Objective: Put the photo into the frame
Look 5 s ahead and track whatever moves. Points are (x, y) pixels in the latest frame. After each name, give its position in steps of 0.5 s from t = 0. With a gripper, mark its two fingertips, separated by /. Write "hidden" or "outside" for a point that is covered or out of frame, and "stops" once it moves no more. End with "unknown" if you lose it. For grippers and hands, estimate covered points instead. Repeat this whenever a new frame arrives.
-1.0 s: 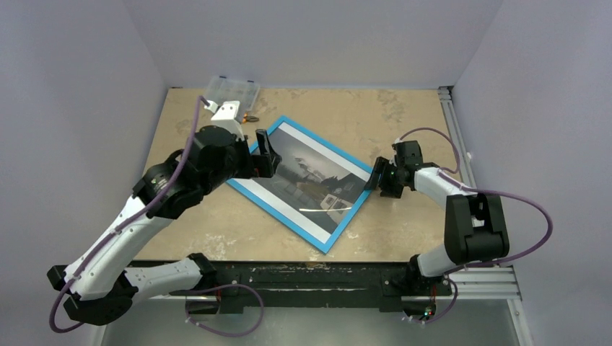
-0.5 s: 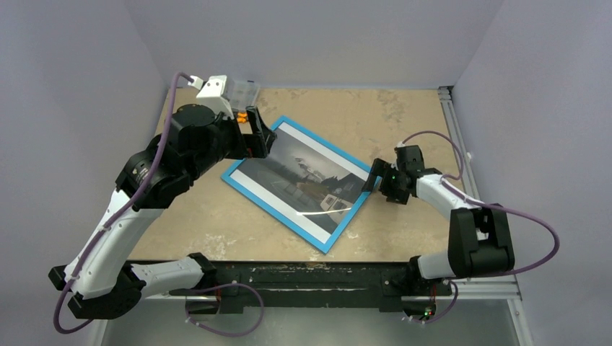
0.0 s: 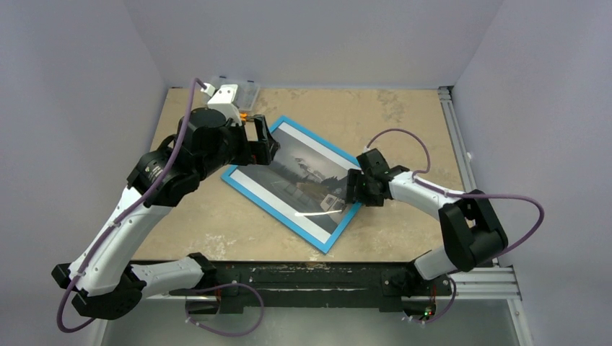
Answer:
blue picture frame with photo: (302, 179) (304, 180) (308, 181) (311, 183) (321, 180) (329, 178) (330, 178) (327, 183) stops
robot's left gripper: (245, 142)/(278, 144) (246, 148)/(279, 150) (238, 171)/(268, 167) (233, 195)/(258, 185) (253, 193)/(276, 183) (265, 190)/(287, 182) (267, 195)/(289, 188) (261, 202)/(286, 194) (242, 170)/(264, 165) (196, 176)/(225, 169) (186, 175)/(215, 168)
robot's right gripper: (347, 201)/(366, 204) (358, 187)/(361, 187) (370, 176)/(383, 178) (363, 190)/(386, 195) (360, 183)/(382, 190) (370, 179)/(392, 186) (370, 173)/(392, 180) (366, 160)/(391, 169) (371, 151)/(396, 159) (394, 174)/(421, 183) (400, 169)/(427, 177)

